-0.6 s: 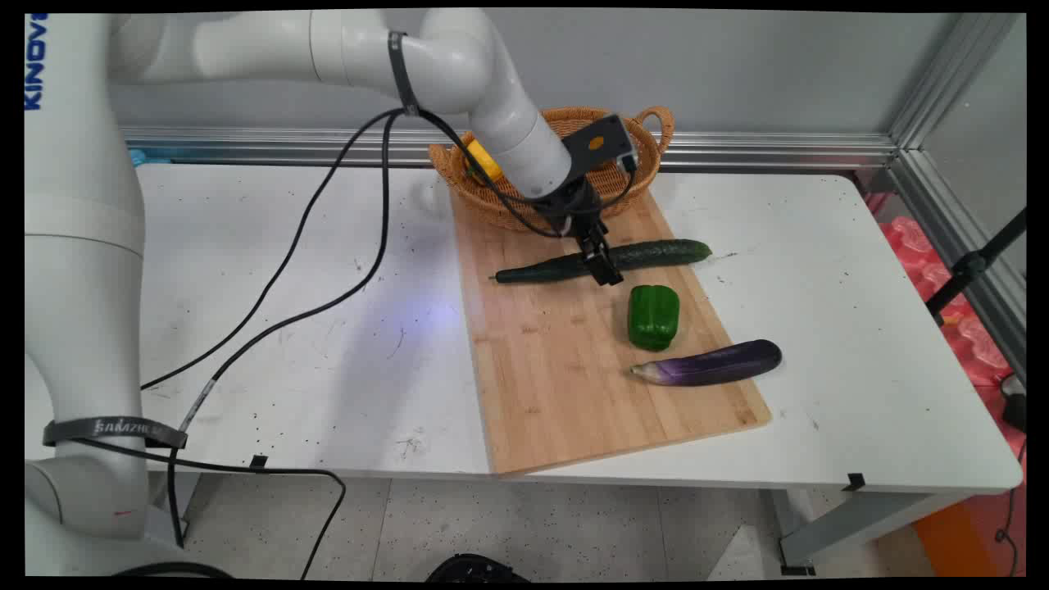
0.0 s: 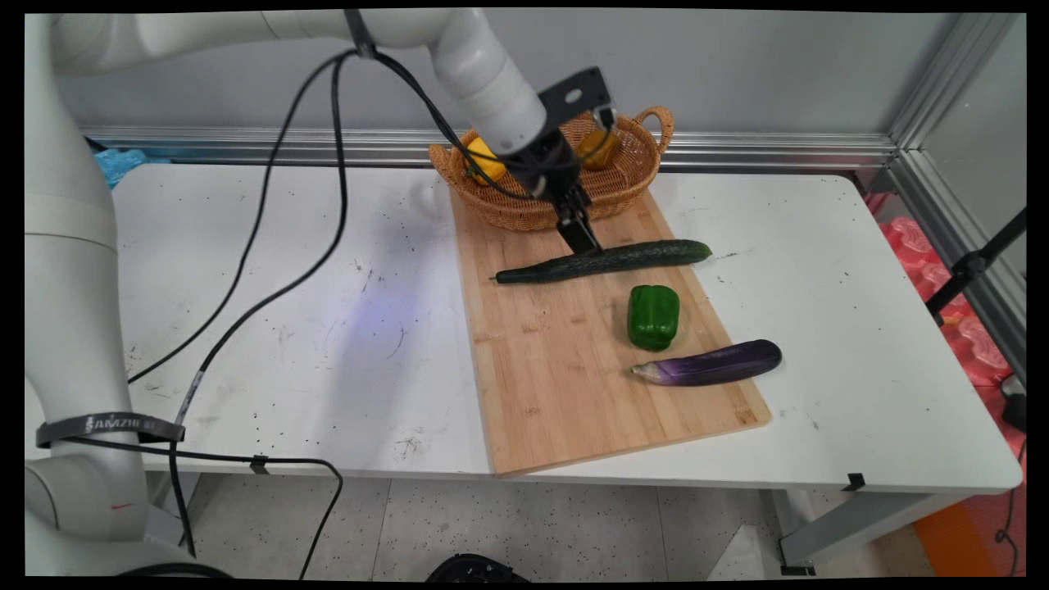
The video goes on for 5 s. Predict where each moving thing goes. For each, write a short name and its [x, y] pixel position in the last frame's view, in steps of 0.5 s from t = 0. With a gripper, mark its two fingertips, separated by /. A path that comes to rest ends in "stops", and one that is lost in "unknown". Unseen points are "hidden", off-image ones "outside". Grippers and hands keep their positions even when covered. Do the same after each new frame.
yellow-brown potato: [597, 149] [597, 149] [597, 149] [597, 149] [597, 149] [597, 149] [597, 149] [597, 153] [604, 144] [617, 136] [612, 170]
black robot gripper: [590, 256]/[584, 220] [588, 200]/[583, 171] [585, 144]/[582, 123] [597, 148]/[591, 127] [610, 151]/[601, 130] [619, 158]/[606, 137] [616, 167]/[603, 143] [611, 169]/[601, 148] [618, 162]/[610, 141] [632, 154]/[622, 133] [624, 190]/[616, 167]

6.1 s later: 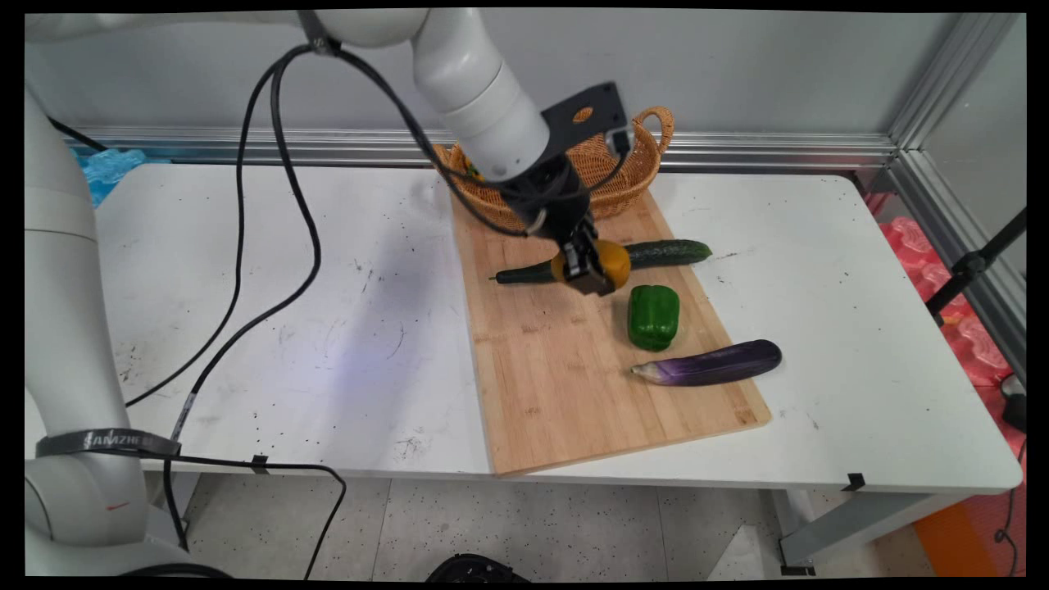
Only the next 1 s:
yellow-brown potato: [590, 265] [571, 291] [561, 306]
black robot gripper: [598, 292]/[593, 262] [578, 317]/[575, 288] [566, 331]/[564, 302]

